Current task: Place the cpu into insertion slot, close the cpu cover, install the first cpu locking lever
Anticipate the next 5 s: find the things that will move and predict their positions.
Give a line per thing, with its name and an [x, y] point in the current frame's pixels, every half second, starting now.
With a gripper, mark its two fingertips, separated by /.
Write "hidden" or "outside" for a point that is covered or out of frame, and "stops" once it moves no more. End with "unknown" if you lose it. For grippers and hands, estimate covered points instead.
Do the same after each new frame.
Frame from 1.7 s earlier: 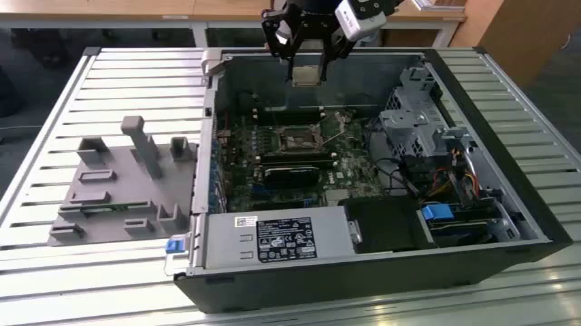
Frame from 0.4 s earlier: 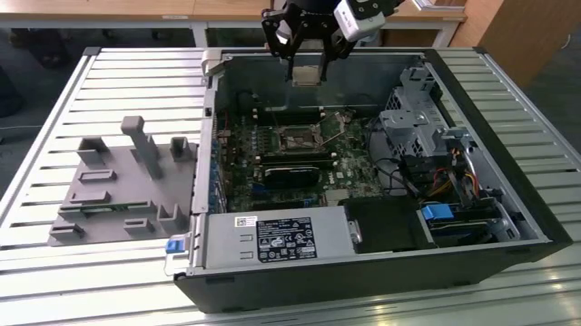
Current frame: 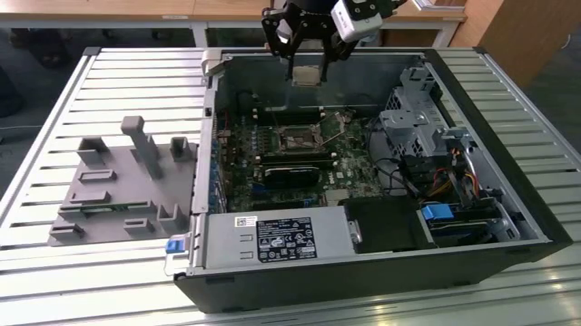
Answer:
gripper: [318, 86]/[291, 85] [319, 87]/[292, 84] [320, 88]/[293, 84] [320, 89]/[294, 83] [321, 90]/[295, 83] [321, 92]/[297, 82] [322, 93]/[298, 82] [322, 94]/[299, 82] stops

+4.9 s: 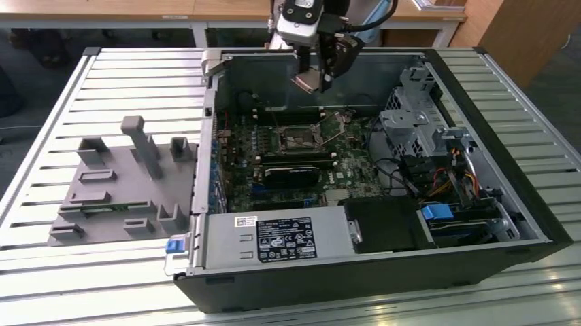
square silver CPU chip: [309, 81] [309, 81] [309, 82] [309, 83] [310, 84] [310, 86] [309, 88] [309, 91] [309, 94] [308, 97] [308, 100]
gripper: [322, 97]/[303, 83] [322, 99]/[305, 83] [321, 100]/[306, 84] [321, 101]/[308, 84] [320, 103]/[309, 85] [319, 104]/[310, 87] [318, 107]/[311, 89] [317, 109]/[310, 91] [316, 110]/[310, 93] [315, 114]/[309, 96] [314, 117]/[309, 100]

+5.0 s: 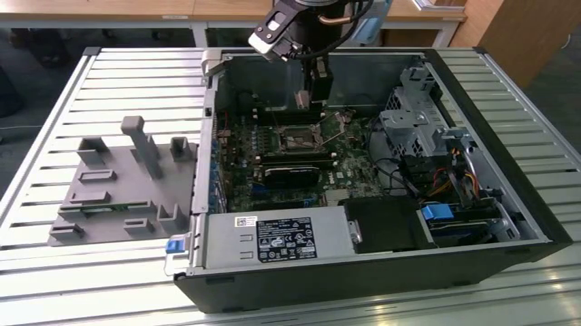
square silver CPU chip: [308, 100] [307, 103] [306, 106] [306, 108] [306, 109] [305, 111] [305, 111] [305, 112] [305, 115] stops
gripper: [314, 117]/[309, 100] [313, 120]/[309, 103] [312, 123]/[308, 106] [312, 126]/[308, 109] [311, 129]/[307, 112] [310, 129]/[307, 112] [310, 129]/[307, 112] [310, 130]/[307, 113] [310, 133]/[306, 116] stops

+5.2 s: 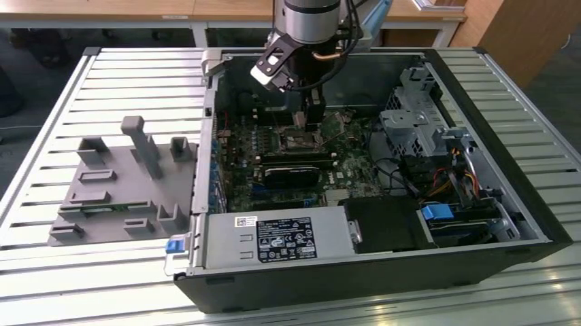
square silver CPU chip: [304, 120] [304, 120] [304, 121] [304, 122] [304, 124] [303, 126] [303, 128] [302, 130] [301, 131] stops
gripper: [310, 137]/[306, 120] [309, 137]/[306, 121] [309, 138]/[306, 122] [309, 139]/[306, 122] [309, 140]/[305, 124] [307, 142]/[304, 126] [306, 144]/[303, 128] [304, 146]/[301, 130] [303, 147]/[300, 132] stops

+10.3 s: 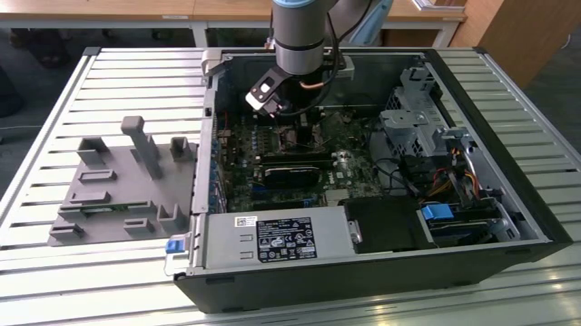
gripper: [301, 153]/[298, 135] [301, 153]/[298, 135] [301, 153]/[298, 135] [301, 150]/[298, 132] [300, 149]/[298, 134] [299, 145]/[298, 138] [299, 142]/[298, 140] stops

